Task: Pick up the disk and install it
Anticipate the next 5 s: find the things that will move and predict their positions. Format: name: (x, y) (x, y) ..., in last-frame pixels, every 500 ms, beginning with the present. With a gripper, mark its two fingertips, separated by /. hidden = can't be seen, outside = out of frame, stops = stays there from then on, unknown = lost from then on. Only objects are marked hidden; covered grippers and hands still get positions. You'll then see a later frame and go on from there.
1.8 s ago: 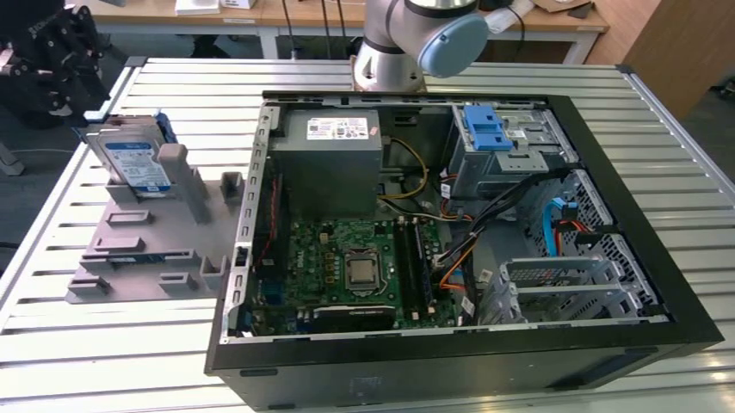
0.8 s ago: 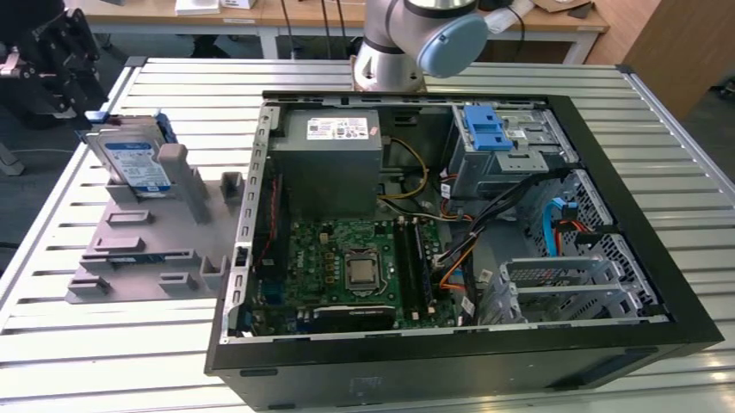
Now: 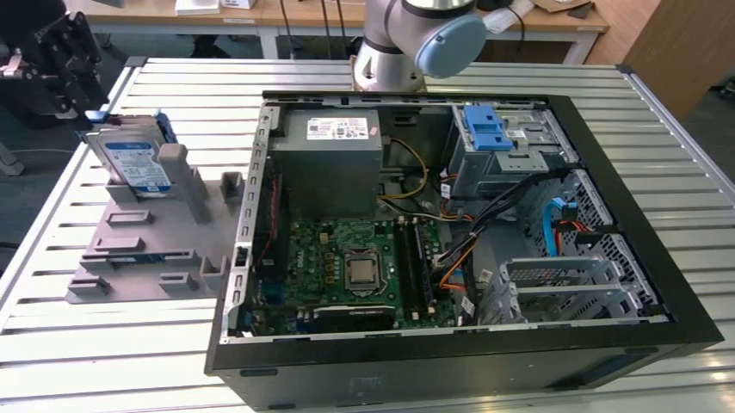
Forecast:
gripper: (100, 105)/(85, 130) (103, 109)/(87, 134) (105, 115)/(90, 139) (106, 121)/(94, 141) (108, 124)/(96, 144) (108, 126)/(97, 147) (109, 129)/(97, 149) (109, 130)/(98, 151) stops

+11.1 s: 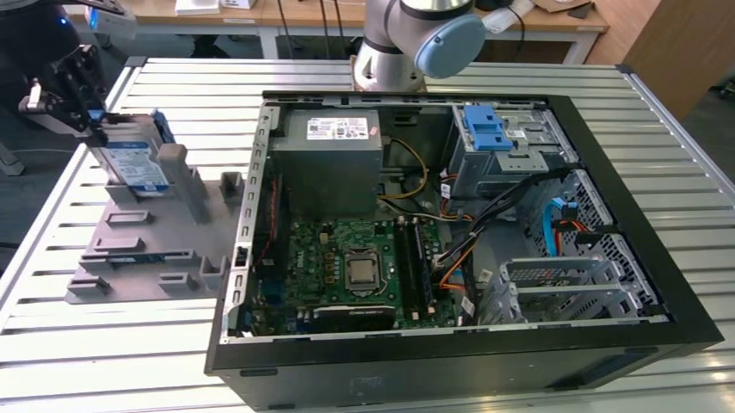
hard disk in blue caddy: (133, 155) (132, 153) (132, 152) (131, 151) (130, 148) (129, 145) (128, 142) stops
gripper: (106, 133)/(98, 146) (105, 130)/(97, 143) (105, 130)/(97, 143) (105, 129)/(97, 143) (104, 127)/(96, 141) (102, 124)/(94, 138) (99, 119)/(91, 133) stops

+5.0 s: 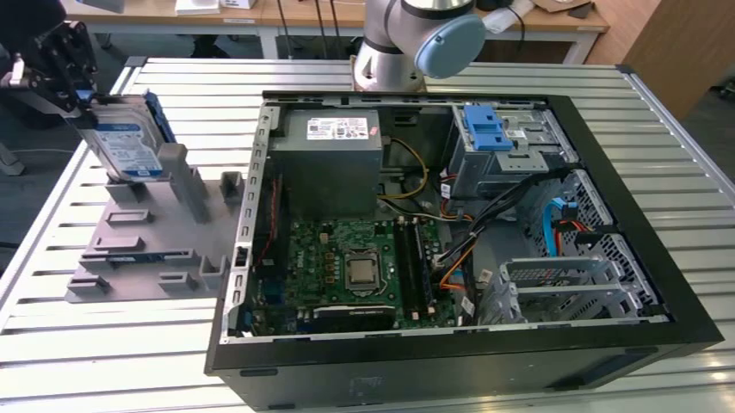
hard disk in blue caddy: (125, 138) (124, 136) (124, 133) (123, 131) (122, 129) (121, 126) (120, 123) (118, 120) (117, 118) stops
gripper: (97, 114)/(89, 128) (96, 113)/(88, 127) (95, 111)/(86, 125) (93, 108)/(84, 122) (91, 105)/(82, 119) (89, 102)/(80, 115) (87, 99)/(78, 112) (85, 95)/(76, 109) (83, 92)/(74, 106) (82, 90)/(72, 103) (80, 87)/(70, 100)

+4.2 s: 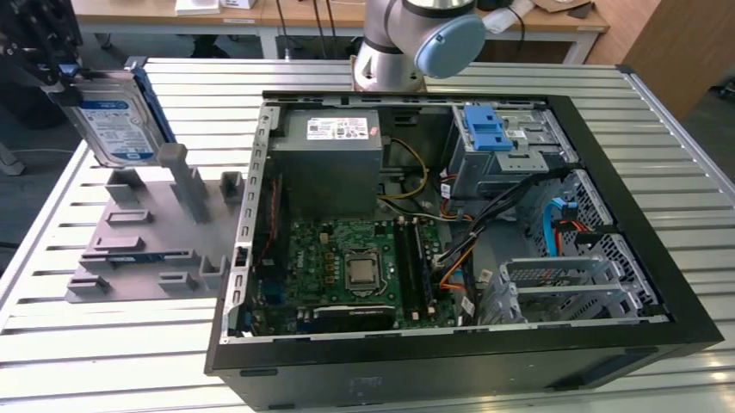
hard disk in blue caddy: (117, 117) (116, 114) (115, 112) (114, 109) (113, 106) (111, 103) (111, 100) (110, 97) (109, 95) (107, 91) (106, 88)
gripper: (83, 91)/(73, 105) (81, 89)/(72, 102) (79, 85)/(69, 99) (77, 82)/(67, 96) (75, 79)/(65, 93) (74, 76)/(64, 90) (72, 73)/(62, 87) (70, 70)/(60, 84) (68, 67)/(58, 81) (66, 64)/(55, 78) (64, 61)/(54, 75)

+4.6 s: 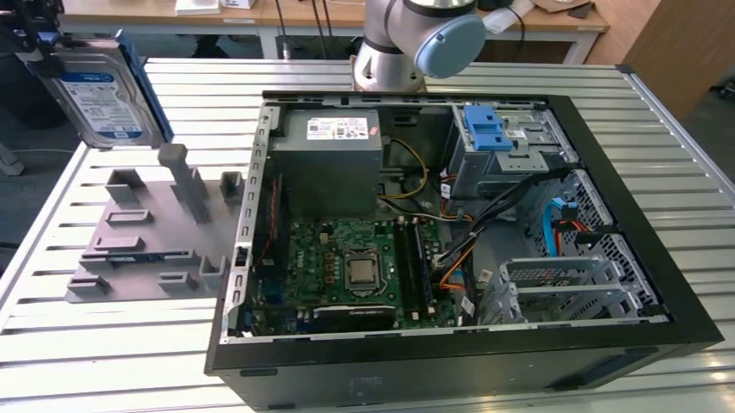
hard disk in blue caddy: (107, 91) (105, 88) (104, 85) (103, 82) (101, 80) (100, 77) (98, 75) (98, 72) (97, 70) stops
gripper: (66, 63)/(55, 77) (64, 60)/(53, 74) (62, 58)/(51, 71) (60, 55)/(49, 68) (58, 51)/(47, 65) (56, 48)/(45, 62) (54, 45)/(43, 58) (53, 42)/(41, 56) (51, 39)/(39, 53) (49, 37)/(37, 50) (48, 34)/(36, 48)

